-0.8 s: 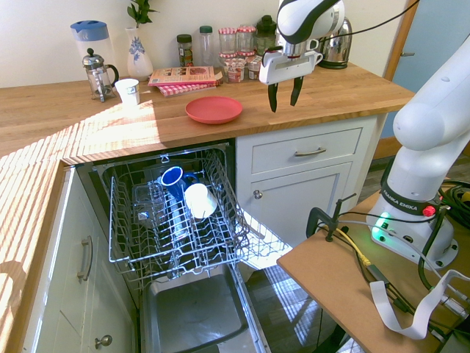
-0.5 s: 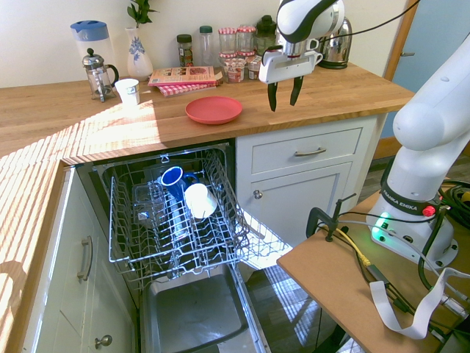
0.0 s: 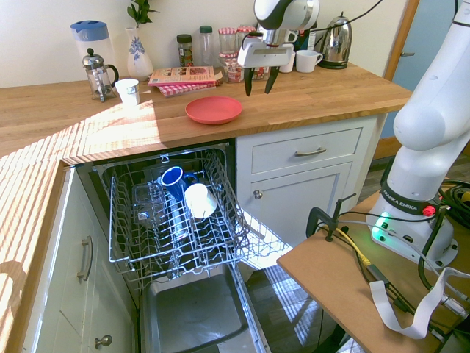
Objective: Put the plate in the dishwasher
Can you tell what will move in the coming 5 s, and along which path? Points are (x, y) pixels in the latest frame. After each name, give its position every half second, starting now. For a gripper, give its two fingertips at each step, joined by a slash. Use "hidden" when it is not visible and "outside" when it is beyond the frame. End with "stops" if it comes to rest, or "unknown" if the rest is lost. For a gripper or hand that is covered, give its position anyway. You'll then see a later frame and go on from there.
red plate: (214, 110) (214, 110) (214, 110) (212, 110) (210, 111) (209, 83) (194, 77) (154, 130) (156, 171) (153, 203) (163, 217)
gripper: (268, 91)/(250, 93) (241, 100)/(223, 100) (233, 103)/(217, 102) (231, 104)/(220, 103) (230, 103)/(227, 103) (224, 91)/(224, 91) (211, 29)/(211, 29) (149, 95)/(149, 95) (135, 140)/(135, 140) (132, 169)/(132, 169) (143, 192)/(143, 192)

